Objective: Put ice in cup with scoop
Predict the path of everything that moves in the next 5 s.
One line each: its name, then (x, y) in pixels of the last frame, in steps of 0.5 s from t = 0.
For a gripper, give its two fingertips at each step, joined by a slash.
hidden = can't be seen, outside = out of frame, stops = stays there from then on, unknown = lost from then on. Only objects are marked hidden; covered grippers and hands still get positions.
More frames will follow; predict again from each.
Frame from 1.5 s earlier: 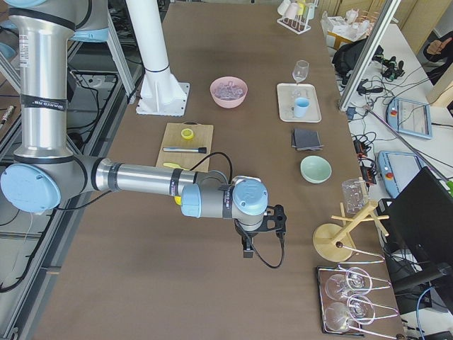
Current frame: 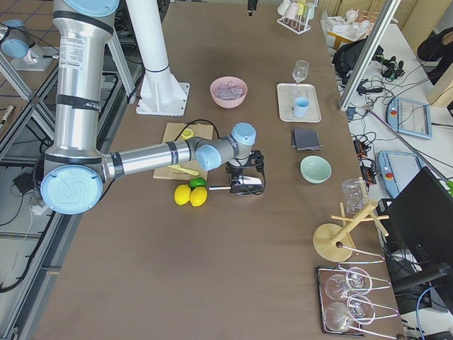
metal scoop: (242, 186) (242, 186) (242, 186) (241, 185) (240, 185) (241, 179) (249, 155) (256, 130) (248, 111) (239, 96) (236, 94)
robot's left gripper: (254, 11)/(250, 17) (252, 23)/(244, 27) (250, 32)/(240, 34) (248, 41)/(236, 42) (246, 53)/(233, 54) (246, 61)/(231, 62) (244, 66)/(229, 67) (242, 74)/(227, 73) (243, 81)/(229, 82) (240, 86)/(225, 86) (237, 88)/(223, 88)
robot's right gripper: (229, 174)/(232, 192) (218, 177)/(222, 194) (216, 183)/(219, 200) (217, 183)/(219, 198) (218, 186)/(218, 192) (214, 183)/(214, 187) (220, 165)/(220, 169) (232, 140)/(234, 144) (229, 123)/(233, 126) (230, 115)/(235, 116) (225, 105)/(230, 106)

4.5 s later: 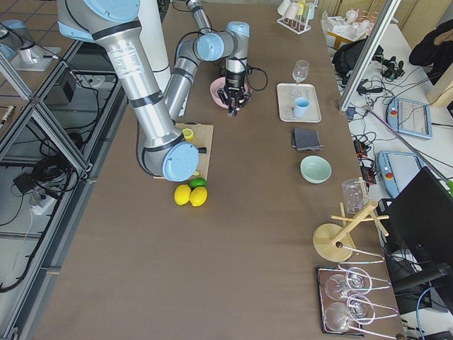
metal scoop: (239, 96) (236, 94) (234, 92) (232, 91) stops
robot's right gripper: (230, 115)/(235, 116) (225, 105)/(230, 106) (227, 105)/(231, 105) (233, 104)/(237, 104) (233, 104)/(237, 105) (231, 104)/(235, 105) (228, 103)/(232, 104) (228, 100)/(232, 101) stops

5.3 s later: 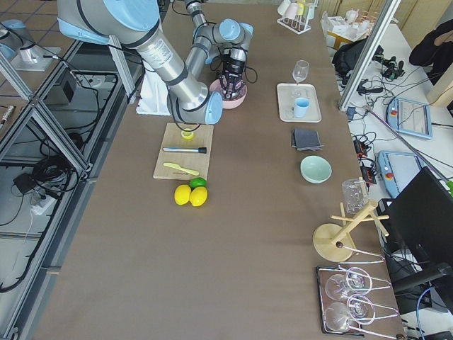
metal scoop: (230, 89) (229, 89) (229, 89) (229, 89) (229, 89) (230, 87) (231, 83) (232, 77) (233, 72) (251, 77) (268, 84)
robot's left gripper: (236, 92)/(222, 91) (236, 92)/(222, 91) (236, 92)/(222, 92) (236, 92)/(222, 92) (236, 92)/(222, 92) (236, 93)/(222, 92) (236, 93)/(222, 92) (236, 93)/(222, 92) (237, 92)/(223, 91) (241, 86)/(227, 85) (245, 77)/(231, 77)
robot's right gripper: (225, 99)/(229, 100) (224, 102)/(228, 103) (222, 103)/(226, 104) (222, 105)/(226, 105) (223, 104)/(227, 105) (224, 102)/(228, 103) (222, 101)/(226, 102) (220, 98)/(224, 99) (223, 90)/(227, 91) (232, 91)/(236, 92) (252, 98)/(255, 100)

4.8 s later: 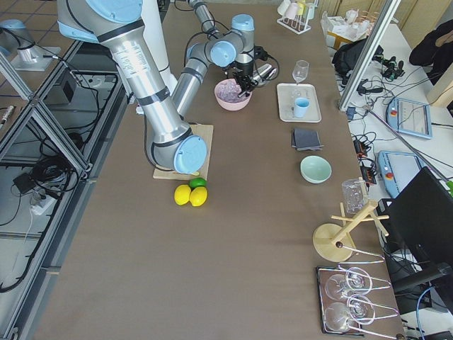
metal scoop: (260, 79) (276, 89) (282, 93) (283, 93) (284, 93) (284, 91) (286, 90) (291, 90) (295, 91) (287, 110) (273, 137)
robot's left gripper: (243, 81)/(229, 81) (249, 72)/(234, 72) (254, 59)/(240, 61) (255, 53)/(243, 57) (261, 43)/(250, 49) (260, 40)/(250, 46) (258, 23)/(251, 30) (250, 2)/(247, 9) outside stops
robot's right gripper: (244, 94)/(247, 96) (258, 100)/(260, 103) (267, 101)/(269, 103) (271, 100)/(273, 102) (269, 93)/(271, 96) (267, 89)/(269, 91) (270, 87)/(272, 90) (272, 85)/(274, 88) (278, 87)/(280, 90) (264, 108)/(266, 111) (238, 138)/(239, 141)

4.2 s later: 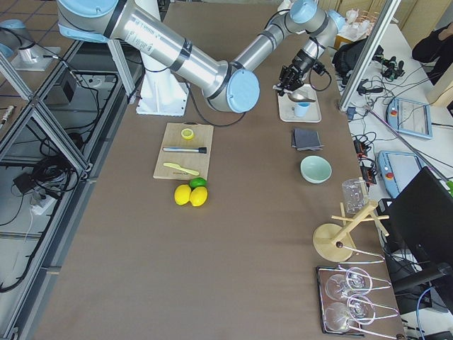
metal scoop: (295, 96) (280, 123) (266, 150) (255, 175) (254, 194) (262, 201) (265, 203) stops
robot's right gripper: (277, 93)/(279, 96) (250, 121)/(252, 124) (232, 153)/(233, 157) (229, 176)/(229, 179) (227, 195)/(227, 198) (233, 206)/(234, 210) (245, 198)/(245, 201) (243, 198)/(243, 202) (244, 196)/(243, 203) (250, 186)/(248, 202) (262, 173)/(262, 194)

